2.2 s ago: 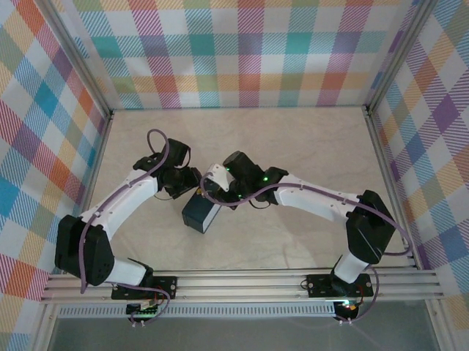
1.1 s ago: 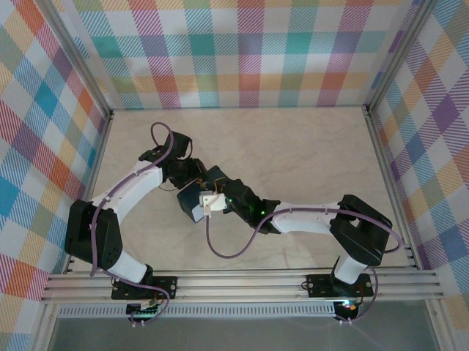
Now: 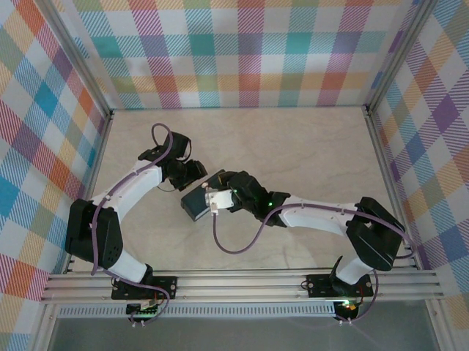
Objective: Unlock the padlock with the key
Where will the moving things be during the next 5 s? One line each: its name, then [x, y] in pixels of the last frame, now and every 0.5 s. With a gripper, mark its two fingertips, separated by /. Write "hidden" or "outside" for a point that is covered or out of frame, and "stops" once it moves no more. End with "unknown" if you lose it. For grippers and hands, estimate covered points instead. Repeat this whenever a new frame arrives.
dark blue painted tin box: [206, 195] [207, 200] [208, 204] [208, 204] [208, 204] [208, 204] [208, 204] [208, 204] [208, 206] stops
robot's left gripper: [191, 183]/[202, 175] [193, 189]/[204, 182] [191, 191]/[202, 184] [191, 193]/[202, 186] [191, 195]/[202, 188] [191, 195]/[202, 188] [192, 195]/[203, 188] [191, 194]/[202, 187] [191, 193]/[202, 186] [190, 192]/[203, 185] [186, 194]/[202, 184]
robot's right gripper: [223, 192]/[222, 178] [233, 198]/[232, 189] [245, 205]/[246, 194] [238, 210]/[239, 200] [234, 207]/[235, 199] [233, 209]/[234, 201] [232, 210]/[233, 202] [231, 210]/[231, 201] [233, 211]/[233, 208] [234, 222]/[234, 214] [230, 217]/[232, 206]

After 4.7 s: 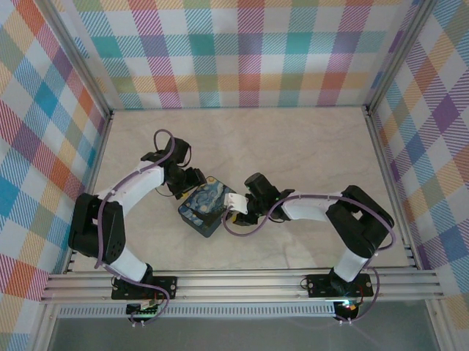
dark blue painted tin box: [207, 207] [202, 205] [201, 205] [200, 206] [197, 205] [195, 204] [192, 202] [192, 202] [191, 201] [193, 199] [195, 197]
robot's left gripper: [188, 193]/[202, 184] [184, 197]/[200, 187] [181, 196]/[197, 186] [183, 194]/[198, 184] [173, 195]/[190, 185] [170, 200]/[188, 191] [171, 201]/[189, 192] [171, 201]/[189, 192] [173, 200]/[190, 191] stops
robot's right gripper: [233, 219]/[234, 209] [226, 215]/[228, 205] [224, 211]/[225, 207] [223, 212]/[224, 205] [215, 205]/[218, 198] [208, 195]/[213, 187] [219, 197]/[226, 190] [216, 204]/[222, 198] [213, 203]/[220, 197] [213, 202]/[216, 198] [216, 200]/[218, 199]

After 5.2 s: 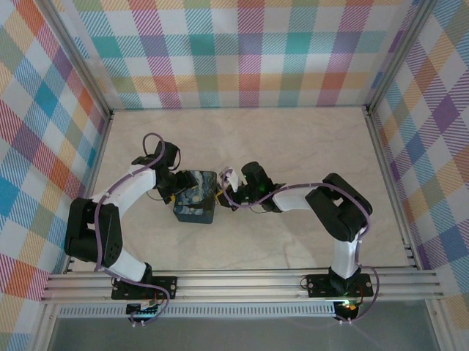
dark blue painted tin box: [196, 197] [196, 197] [196, 197] [196, 197] [196, 197] [192, 196] [185, 193] [184, 189] [192, 185] [201, 182] [215, 180]
small brass padlock: [217, 197] hidden [218, 196] [218, 196] [218, 196] [213, 195] [207, 191] [193, 180] [197, 176] [202, 172] [214, 170]
small keys on a ring: [219, 188] [219, 188] [219, 188] hidden hidden hidden hidden [202, 170] [206, 165] [211, 160] [224, 159]
robot's left gripper: [176, 197]/[192, 187] [169, 197]/[187, 186] [180, 193]/[208, 193] [192, 180]/[219, 185] [195, 179]/[215, 185] [200, 180]/[209, 183] [198, 176]/[202, 177] [181, 169]/[184, 169] [166, 172]/[168, 172] [180, 166]/[181, 165] [215, 161]/[216, 161]
robot's right gripper: [216, 198]/[217, 197] [213, 196]/[220, 191] [232, 175]/[251, 170] [251, 163]/[273, 159] [251, 167]/[272, 164] [248, 169]/[267, 166] [246, 175]/[263, 171] [244, 179]/[259, 175] [232, 178]/[243, 172] [227, 181]/[238, 174] [225, 168]/[237, 163]

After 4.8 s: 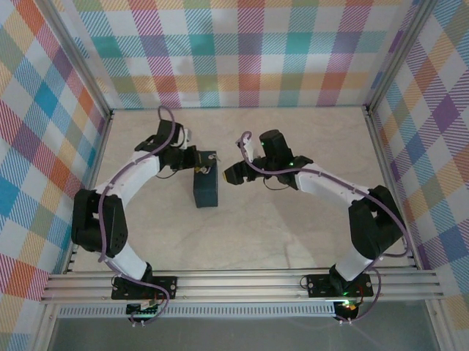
dark blue painted tin box: [206, 179] [228, 181] [228, 181] [228, 180] [228, 180] [229, 181] [230, 183] [229, 185] [229, 185] stops
small brass padlock: [204, 170] [227, 170] [227, 170] [227, 170] [227, 170] [228, 171] [229, 173] stops
small keys on a ring: [213, 157] [240, 161] [240, 161] [239, 161] [239, 160] [240, 161] [243, 163] hidden hidden hidden [248, 179]
robot's left gripper: [197, 162]/[198, 162] [214, 160]/[226, 160] [202, 171]/[214, 169] [201, 177]/[213, 175] [203, 176]/[215, 174] [204, 176]/[215, 174] [201, 176]/[212, 174] [199, 178]/[210, 175] [202, 177]/[212, 175] [205, 175]/[217, 173] [214, 173]/[225, 172]
robot's right gripper: [224, 175]/[235, 168] [239, 168]/[249, 159] [240, 168]/[240, 150] [241, 160]/[237, 142] [236, 174]/[232, 157] [236, 173]/[232, 159] [238, 175]/[237, 164] [240, 175]/[239, 167] [240, 174]/[239, 167] [239, 172]/[240, 167] [240, 174]/[243, 173]

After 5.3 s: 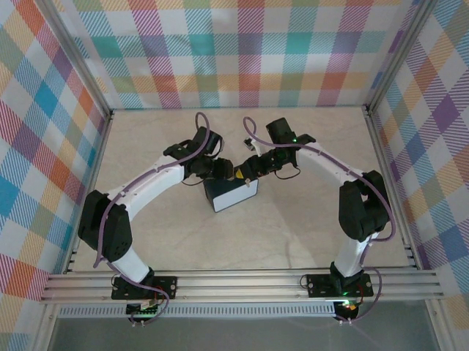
small keys on a ring: [248, 182] [247, 181] [247, 177] [246, 182] [240, 184] stops
robot's left gripper: [218, 173]/[229, 173] [217, 175]/[228, 175] [217, 180]/[228, 181] [216, 179]/[228, 179] [202, 171]/[215, 169] [199, 181]/[212, 178] stops
robot's right gripper: [240, 175]/[243, 174] [239, 173]/[243, 174] [241, 169]/[246, 170] [242, 173]/[251, 173] [237, 180]/[246, 168] [238, 184]/[243, 168] stops

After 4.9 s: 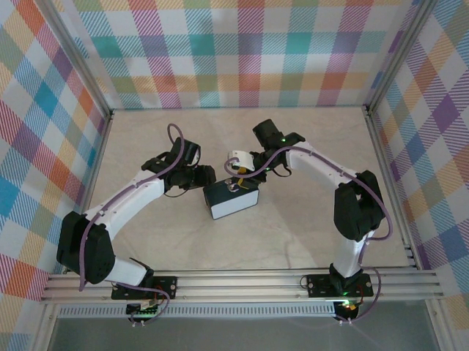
dark blue painted tin box: [231, 196] [230, 197] [231, 196] [232, 192] [236, 188] [239, 184] [238, 180] [237, 176] [237, 173] stops
small brass padlock: [232, 186] [232, 188] [232, 186] [233, 181] [237, 176] [241, 172] [239, 169] [238, 166] [236, 164] stops
small keys on a ring: [240, 186] [240, 188] [241, 188] [243, 181] [245, 177] [247, 173] [245, 170] [243, 167] [240, 164] [240, 161] [240, 160]
robot's left gripper: [199, 181]/[212, 178] [199, 182]/[212, 179] [200, 182]/[212, 179] [204, 180]/[216, 177] [209, 176]/[220, 173] [214, 179]/[226, 176] [225, 185]/[235, 181] [227, 187]/[238, 184] [227, 187]/[238, 183] [227, 187]/[238, 183] [231, 189]/[242, 185]
robot's right gripper: [239, 184]/[239, 175] [240, 189]/[239, 174] [238, 186]/[237, 177] [242, 177]/[242, 170] [247, 172]/[249, 166] [253, 170]/[256, 164] [251, 163]/[256, 159] [246, 162]/[252, 159] [245, 171]/[254, 167] [248, 169]/[253, 167] [242, 161]/[246, 161]

